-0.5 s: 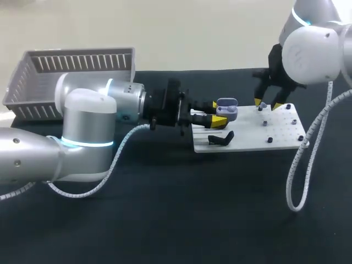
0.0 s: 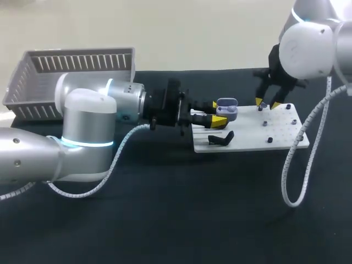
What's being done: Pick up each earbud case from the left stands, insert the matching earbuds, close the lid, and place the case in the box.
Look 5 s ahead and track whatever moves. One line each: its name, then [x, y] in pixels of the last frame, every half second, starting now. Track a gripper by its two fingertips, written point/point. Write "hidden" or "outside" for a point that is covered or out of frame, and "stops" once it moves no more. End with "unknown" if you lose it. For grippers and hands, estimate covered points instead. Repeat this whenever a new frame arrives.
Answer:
purple earbud: [263, 106] [265, 104] [266, 103] [268, 102] [273, 85] [268, 81] [256, 87] [247, 92] [234, 99] [224, 104] [222, 105]
robot's right gripper: [259, 105]/[270, 108] [260, 106]/[270, 108] [262, 107]/[267, 108] [264, 102]/[270, 104] [272, 84]/[278, 85] [260, 80]/[267, 80] [250, 88]/[257, 88] [248, 92]/[255, 91] [227, 100]/[234, 98] [220, 106]/[227, 104] [219, 107]/[226, 105]

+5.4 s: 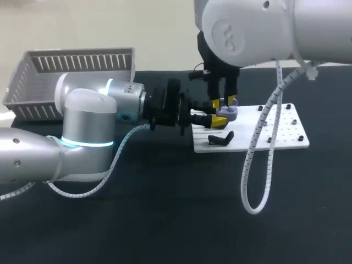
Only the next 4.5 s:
purple earbud case: [227, 111] [227, 111] [227, 111] [227, 111] [227, 111] [227, 111] [227, 112] [207, 104] [182, 93] [158, 82]
robot's left gripper: [226, 112]/[226, 121] [226, 112]/[226, 121] [226, 112]/[226, 121] [226, 112]/[226, 121] [226, 112]/[226, 121] [226, 112]/[226, 121] [226, 112]/[226, 121] [226, 112]/[226, 121] [213, 107]/[213, 115] [153, 83]/[156, 91]
robot's right gripper: [220, 106]/[227, 104] [221, 106]/[227, 105] [220, 108]/[226, 107] [212, 105]/[229, 101] [225, 84]/[262, 82] [234, 93]/[269, 93] [230, 102]/[265, 103] [230, 84]/[266, 81] [225, 72]/[264, 64] [232, 75]/[271, 67]

